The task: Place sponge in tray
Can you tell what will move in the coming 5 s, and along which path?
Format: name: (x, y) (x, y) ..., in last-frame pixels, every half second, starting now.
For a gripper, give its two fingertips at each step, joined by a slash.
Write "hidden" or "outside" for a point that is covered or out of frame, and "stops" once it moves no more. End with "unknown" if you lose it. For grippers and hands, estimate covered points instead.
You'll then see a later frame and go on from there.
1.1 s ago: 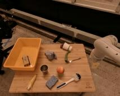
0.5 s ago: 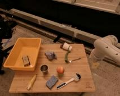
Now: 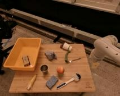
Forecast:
robot's right gripper: (91, 68)/(88, 57) (91, 68)/(88, 57) (91, 68)/(88, 57) (91, 68)/(88, 57) (88, 77)/(83, 65) (82, 89)/(74, 76) (81, 89)/(73, 76) (71, 87)/(62, 76) (56, 86)/(46, 78) (51, 84)/(41, 79) (53, 82)/(44, 76)

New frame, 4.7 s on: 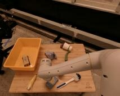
gray rectangular sponge: (52, 82) (52, 82) (52, 82) (52, 82) (52, 82) (43, 81) (33, 79) (27, 78) (27, 75) (28, 67) (29, 59)
robot's right gripper: (52, 83)/(42, 77) (55, 82)/(46, 76) (57, 83)/(48, 77) (54, 81)/(51, 79) (53, 80)/(53, 80) (50, 80)/(49, 80) (37, 78)/(36, 77) (30, 75)/(28, 75) (29, 74)/(28, 74) (30, 65)/(29, 65) (31, 58)/(30, 57)

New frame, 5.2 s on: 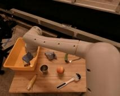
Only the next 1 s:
gray rectangular sponge: (29, 56) (22, 55) (25, 52)
robot's right gripper: (30, 56)/(29, 55) (25, 54)/(21, 52) (33, 53)/(20, 49)

